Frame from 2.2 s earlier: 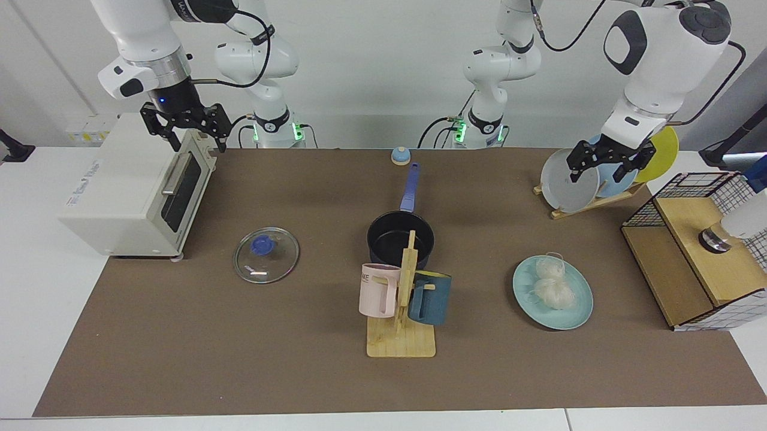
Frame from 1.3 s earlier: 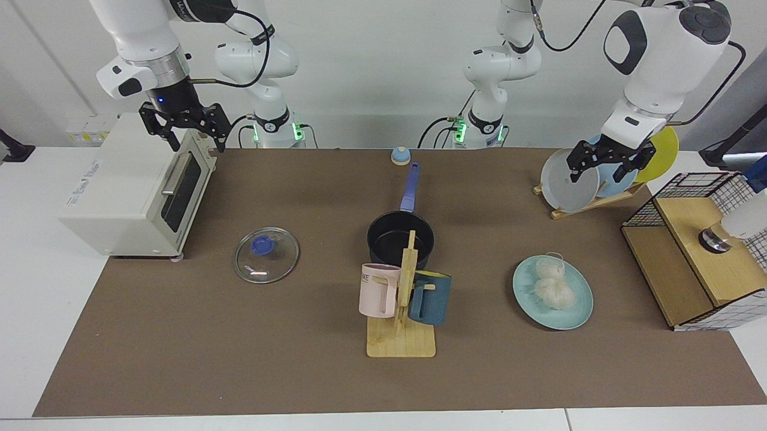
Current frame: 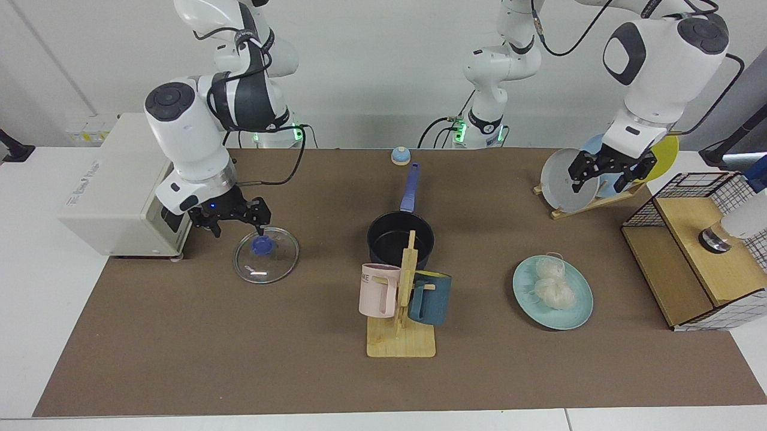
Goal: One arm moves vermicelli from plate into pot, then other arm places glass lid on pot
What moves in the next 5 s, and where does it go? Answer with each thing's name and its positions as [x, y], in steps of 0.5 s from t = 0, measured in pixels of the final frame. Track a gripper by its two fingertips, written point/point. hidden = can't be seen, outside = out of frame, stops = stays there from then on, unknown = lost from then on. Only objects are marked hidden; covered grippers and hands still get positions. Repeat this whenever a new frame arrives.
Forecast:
glass lid with blue knob: [266, 255] [266, 255] [266, 255] [266, 255] [266, 255] [265, 252] [263, 251] [258, 247] [250, 229] [250, 216] [282, 219]
white vermicelli bundle: [552, 284] [552, 284] [552, 284] [552, 285] [552, 287] [527, 256] [479, 225] [420, 220] [403, 234] [397, 242] [398, 242]
robot's left gripper: [577, 188]/[617, 187] [571, 234]/[605, 234] [556, 268]/[590, 267] [540, 281]/[573, 279] [542, 281]/[558, 280] [538, 255]/[556, 254] [465, 215]/[482, 213] [403, 206]/[419, 205] [386, 233]/[401, 231] [388, 240]/[406, 237] [399, 219]/[432, 213]
robot's right gripper: [219, 233]/[259, 232] [243, 260]/[279, 258] [247, 257]/[281, 255] [247, 255]/[281, 252] [248, 253]/[279, 249] [253, 251]/[275, 248] [251, 246]/[274, 243] [245, 248]/[270, 244] [233, 218]/[260, 215] [232, 209]/[260, 206] [260, 212]/[287, 208]

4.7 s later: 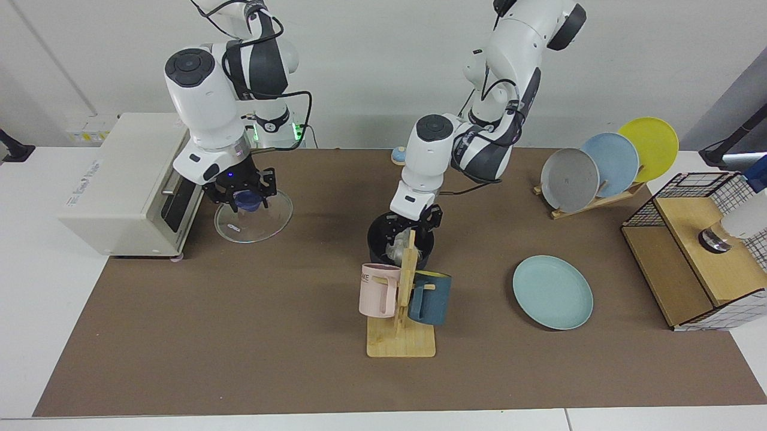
glass lid with blue knob: [253, 217] [304, 220] [345, 217] [380, 221] [400, 227] [399, 233] stops
robot's left gripper: [393, 243]/[420, 238] [431, 198]/[467, 194] [536, 193]/[576, 193] [580, 180]/[619, 182] [576, 175]/[614, 177] stops
robot's right gripper: [238, 210]/[265, 206] [289, 213]/[315, 211] [335, 206]/[360, 205] [380, 207]/[404, 207] [389, 220]/[412, 221] [387, 226]/[411, 228] [388, 229]/[411, 230] stops

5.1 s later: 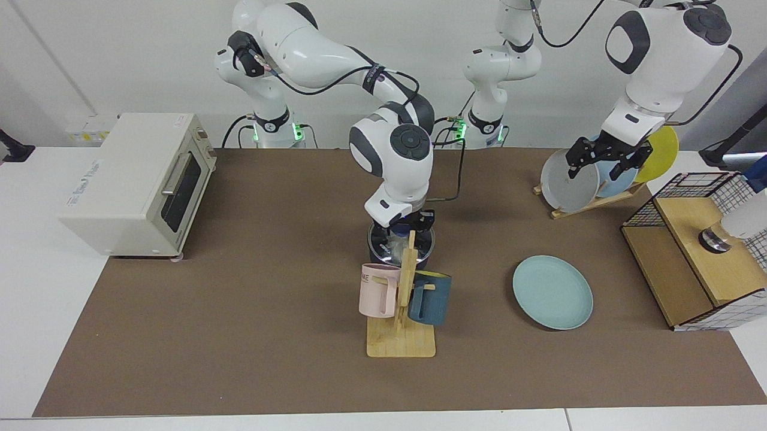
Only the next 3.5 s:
robot's right gripper: [390, 233]/[413, 235] [385, 232]/[419, 233] [381, 223]/[416, 224] [347, 217]/[386, 216] [245, 231]/[288, 228] [190, 211]/[236, 211] [171, 164]/[217, 165] unknown

